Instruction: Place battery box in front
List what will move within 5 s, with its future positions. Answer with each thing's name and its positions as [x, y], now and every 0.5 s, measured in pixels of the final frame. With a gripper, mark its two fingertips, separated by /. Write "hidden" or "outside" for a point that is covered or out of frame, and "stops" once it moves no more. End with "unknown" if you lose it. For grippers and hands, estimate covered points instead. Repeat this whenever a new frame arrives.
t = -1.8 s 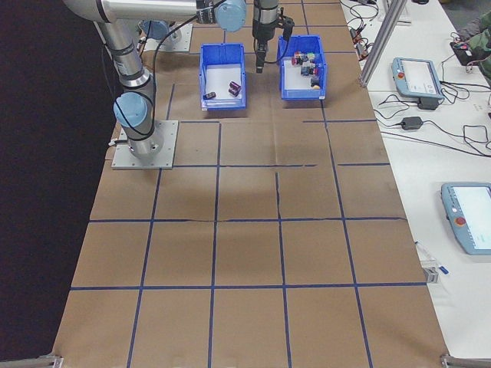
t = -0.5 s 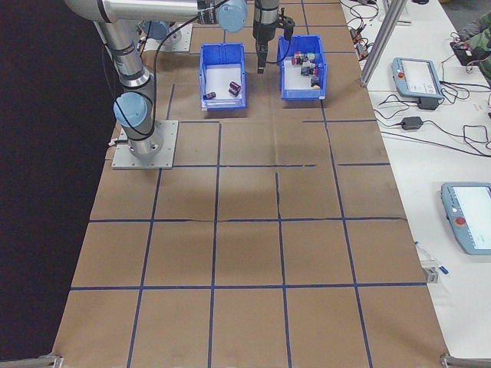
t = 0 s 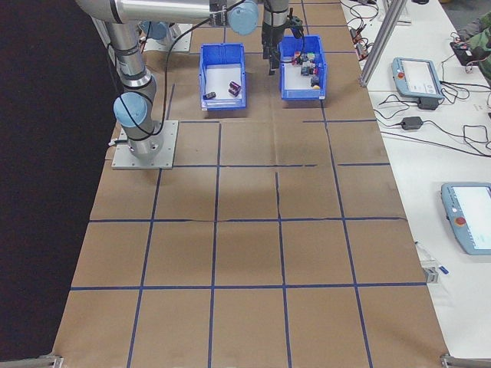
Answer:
blue bin with dark batteries: [222, 76] [222, 76] [222, 76] [222, 76] [222, 76] [222, 76] [223, 75] [224, 73] [225, 71] [243, 64] [262, 57]
blue bin with colourful push buttons: [302, 67] [302, 67] [302, 67] [302, 67] [302, 67] [302, 67] [304, 68] [309, 68] [313, 70] [311, 89] [309, 108]
right gripper: [268, 64]/[272, 74] [274, 58]/[285, 65] [281, 52]/[298, 56] [288, 45]/[311, 47] [280, 50]/[302, 51] [273, 55]/[293, 55] [275, 56]/[291, 56] [285, 53]/[295, 54] [295, 51]/[300, 52] [293, 69]/[298, 70] [290, 86]/[295, 87]
left gripper: outside outside outside [192, 40]/[213, 40] [191, 50]/[212, 50] [191, 61]/[210, 60] [192, 66]/[209, 65] [196, 66]/[207, 65] [201, 65]/[206, 64] [219, 58]/[225, 57] [238, 50]/[243, 50]

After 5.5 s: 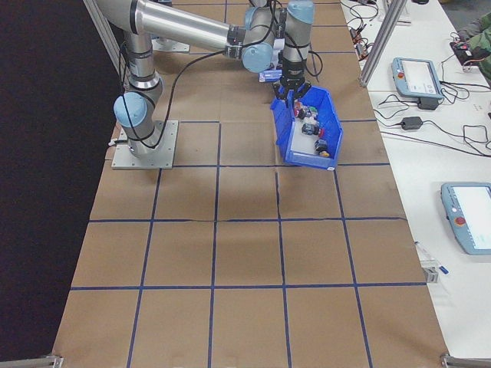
blue bin with dark batteries: [279, 51] [300, 60] [308, 66] [308, 71] [308, 75] stops
blue bin with colourful push buttons: [308, 127] [296, 132] [283, 131] [267, 127] [252, 122] [247, 107] [244, 91] [242, 82] stops
right gripper: [288, 103]/[293, 104] [277, 107]/[282, 108] [262, 107]/[268, 108] [246, 103]/[252, 104] [230, 100]/[236, 101] [225, 87]/[230, 88] [221, 73]/[226, 74] [218, 65]/[225, 66] [216, 66]/[226, 66] [217, 65]/[231, 66] [220, 62]/[238, 65]
left gripper: [256, 43]/[262, 43] [277, 51]/[282, 51] [282, 49]/[290, 49] [277, 41]/[291, 41] [272, 32]/[291, 33] outside outside outside outside outside outside

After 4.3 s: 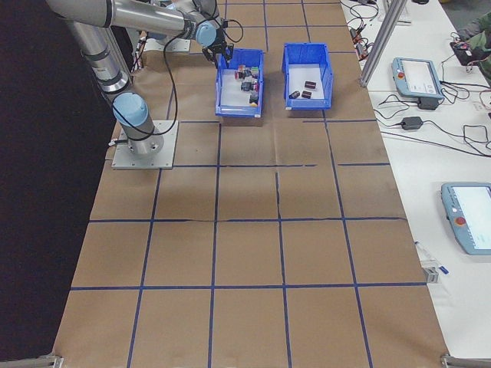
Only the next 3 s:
right gripper: [216, 66]/[227, 66] [218, 63]/[234, 65] [223, 60]/[242, 64] [244, 57]/[255, 64] [263, 54]/[265, 64] [264, 56]/[265, 66] [265, 57]/[265, 67]

